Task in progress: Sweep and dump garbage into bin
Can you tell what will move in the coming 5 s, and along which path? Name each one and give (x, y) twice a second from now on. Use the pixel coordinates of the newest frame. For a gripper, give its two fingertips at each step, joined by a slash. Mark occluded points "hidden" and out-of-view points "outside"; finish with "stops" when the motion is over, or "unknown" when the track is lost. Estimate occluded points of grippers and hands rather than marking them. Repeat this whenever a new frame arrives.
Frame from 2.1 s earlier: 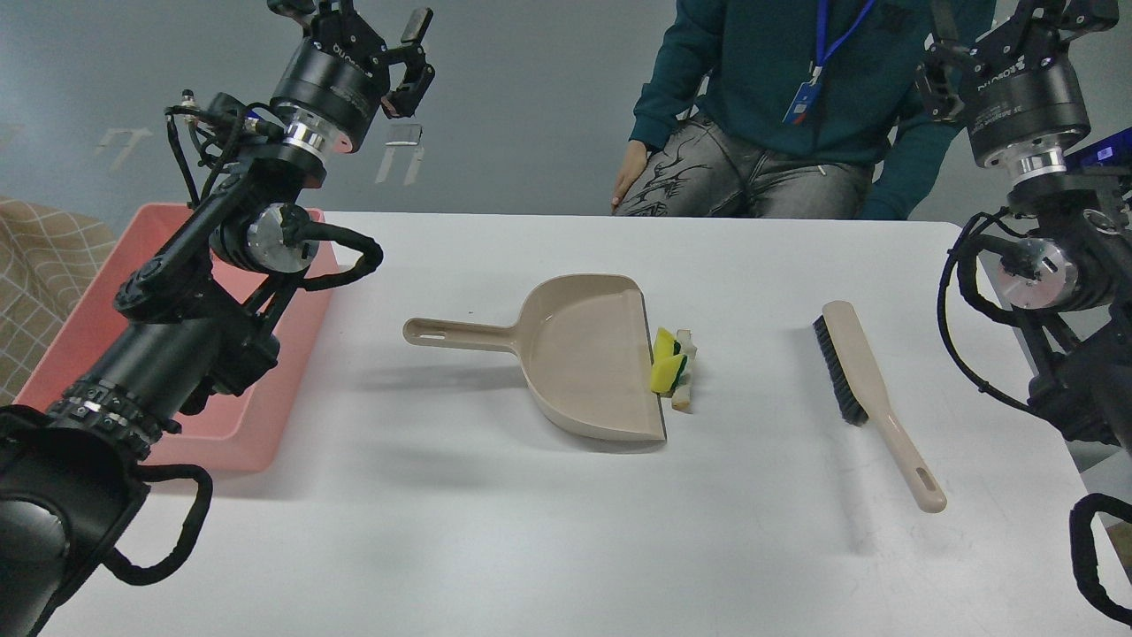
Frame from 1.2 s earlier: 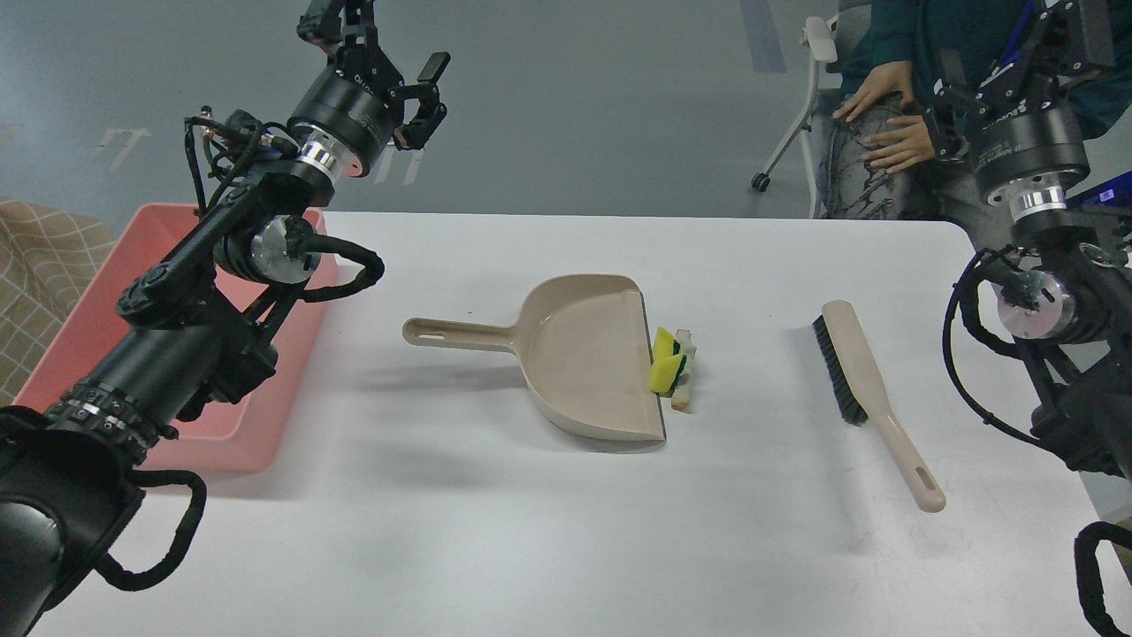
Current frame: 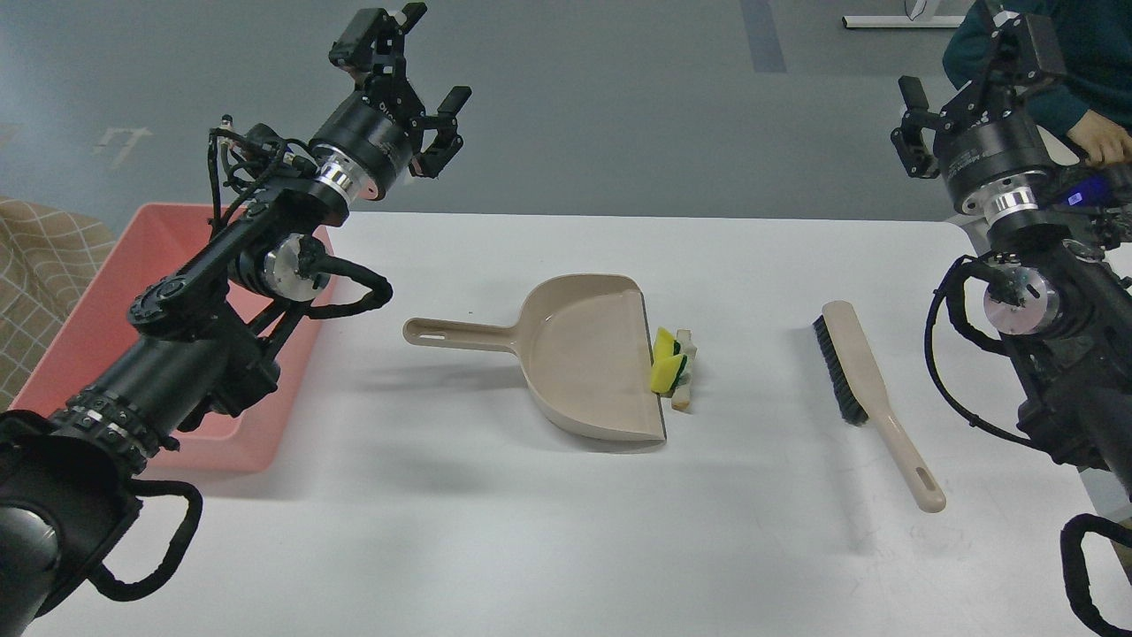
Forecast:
robot's left gripper: (418, 9)/(461, 85) (483, 72)/(498, 143) (502, 266)/(479, 302) (486, 337)/(457, 371) (455, 330)/(427, 367) (460, 306)/(434, 343) (449, 327)/(449, 327) (445, 315)/(445, 315) (436, 301)/(436, 301) (441, 299)/(441, 299) (446, 298)/(446, 298)
robot's right gripper: (991, 0)/(915, 71) (964, 13)/(896, 86) (963, 22)/(896, 94) (979, 24)/(912, 96) (981, 21)/(913, 93) (979, 22)/(911, 94) (976, 21)/(908, 93) (993, 18)/(924, 91) (949, 130)/(939, 198) (968, 378)/(1020, 406) (913, 428)/(969, 445)

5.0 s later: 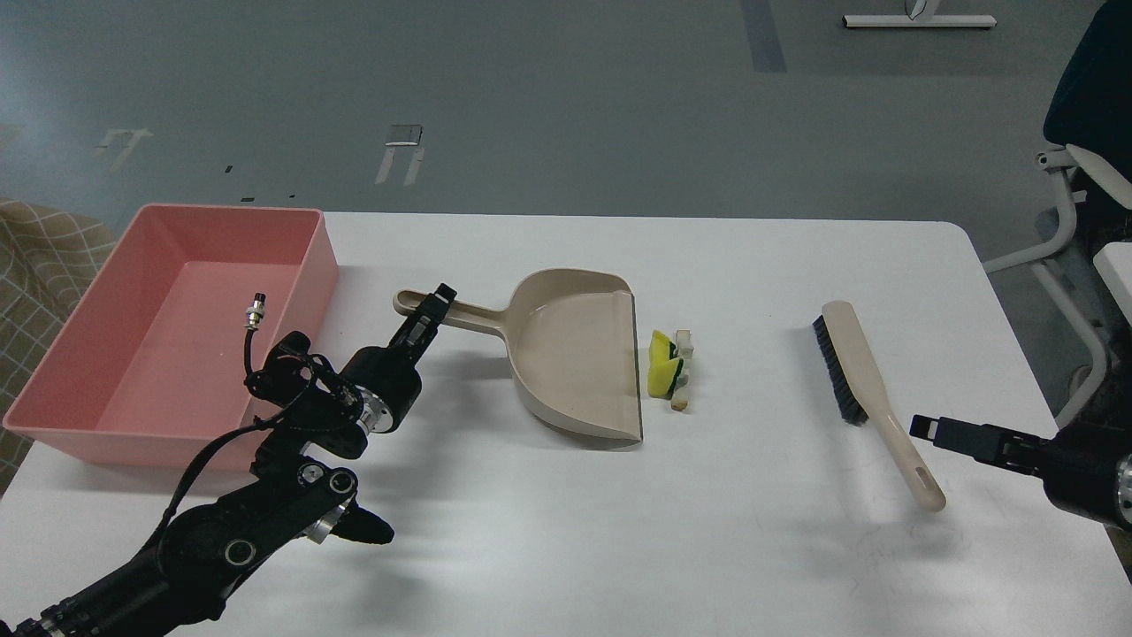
beige dustpan: (548, 349) (548, 347) (550, 347) (550, 345) (549, 348) (556, 353) (558, 337) (560, 306) (411, 254) (225, 216) (69, 207)
beige hand brush: (870, 395) (870, 395) (870, 395) (872, 388) (789, 389) (655, 368) (730, 364) (906, 383) (922, 400) (914, 402) (903, 405)
yellow sponge piece: (665, 364) (665, 364) (665, 364) (665, 364) (665, 364) (579, 389) (568, 374) (572, 339) (433, 295) (261, 266) (118, 267)
bread scrap: (683, 372) (683, 372) (683, 372) (683, 372) (683, 372) (605, 381) (592, 364) (596, 331) (464, 285) (296, 254) (154, 250)
robot's left gripper: (446, 298)/(446, 298) (448, 294)/(448, 294) (448, 293)/(448, 293) (449, 292)/(449, 292) (446, 296)/(446, 296) (458, 308)/(458, 308) (456, 304)/(456, 304) (446, 261)/(446, 261) (281, 135)/(281, 135) (37, 127)/(37, 127) outside
robot's right gripper: (920, 428)/(976, 445) (879, 437)/(916, 447) (880, 451)/(880, 451) (880, 444)/(880, 444) (807, 444)/(807, 444) (674, 432)/(674, 432) (696, 390)/(696, 390) (916, 444)/(916, 444) (934, 463)/(934, 463) (921, 464)/(921, 464) (910, 465)/(910, 465)

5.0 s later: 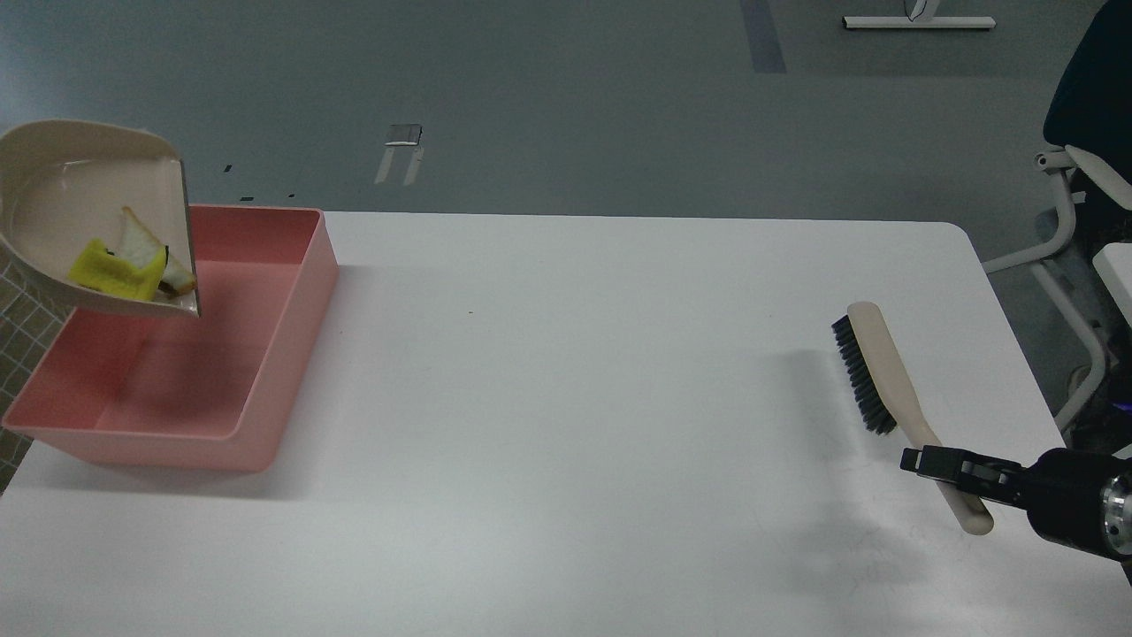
beige dustpan: (67, 211) (80, 124) (94, 37) (330, 121) (452, 237) (545, 325) (553, 327) (557, 334) (566, 341) stops
beige hand brush: (902, 405) (888, 397) (874, 389) (854, 386) (848, 390) (844, 393) (844, 396) (842, 384) (838, 363) (849, 365) (842, 388)
yellow sponge piece: (117, 271) (140, 303) (163, 335) stops
bread scrap: (152, 253) (160, 293) (169, 332) stops
robot's left gripper: outside outside outside (304, 56)/(304, 56) (460, 203)/(460, 203) (442, 267)/(442, 267) (452, 258)/(449, 271) (460, 254)/(448, 296) (472, 313)/(451, 347) stops
robot's right gripper: (909, 465)/(909, 465) (901, 463)/(901, 463) (885, 450)/(885, 450) (855, 445)/(855, 445) (856, 451)/(856, 451) (852, 453)/(852, 453) (853, 456)/(853, 456) (844, 454)/(844, 454) (839, 422)/(839, 422) (848, 419)/(848, 419) (840, 421)/(864, 441)

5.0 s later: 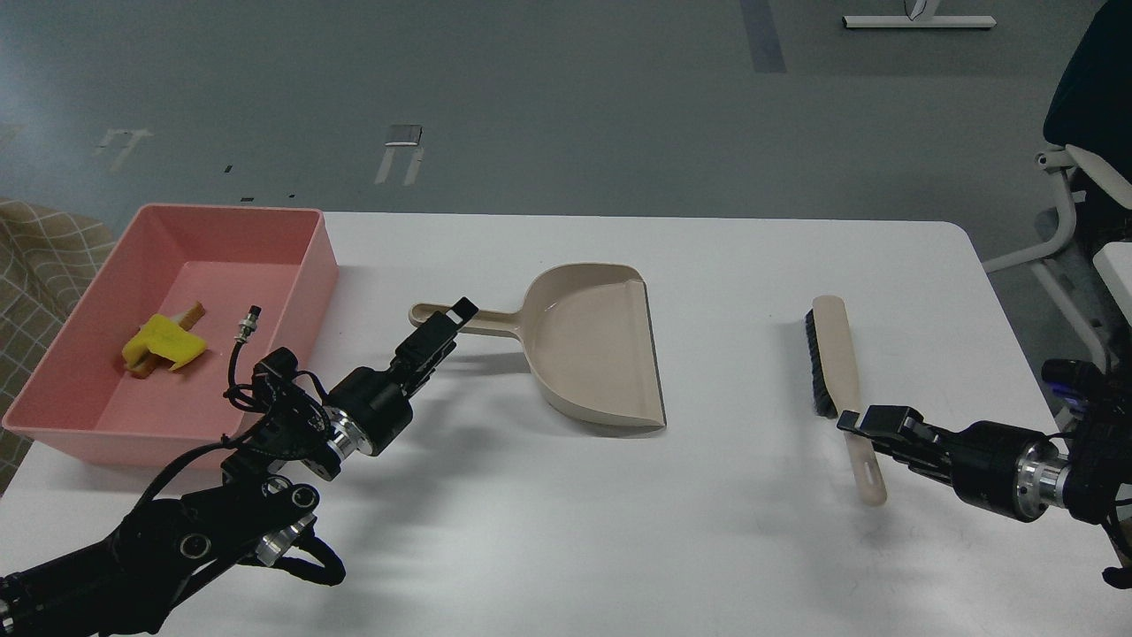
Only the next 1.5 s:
robot's left gripper: (469, 307)/(451, 340) (448, 322)/(432, 355) (342, 130)/(359, 186) outside
robot's right gripper: (840, 421)/(864, 442) (892, 408)/(939, 446) (1007, 181)/(1015, 244) outside

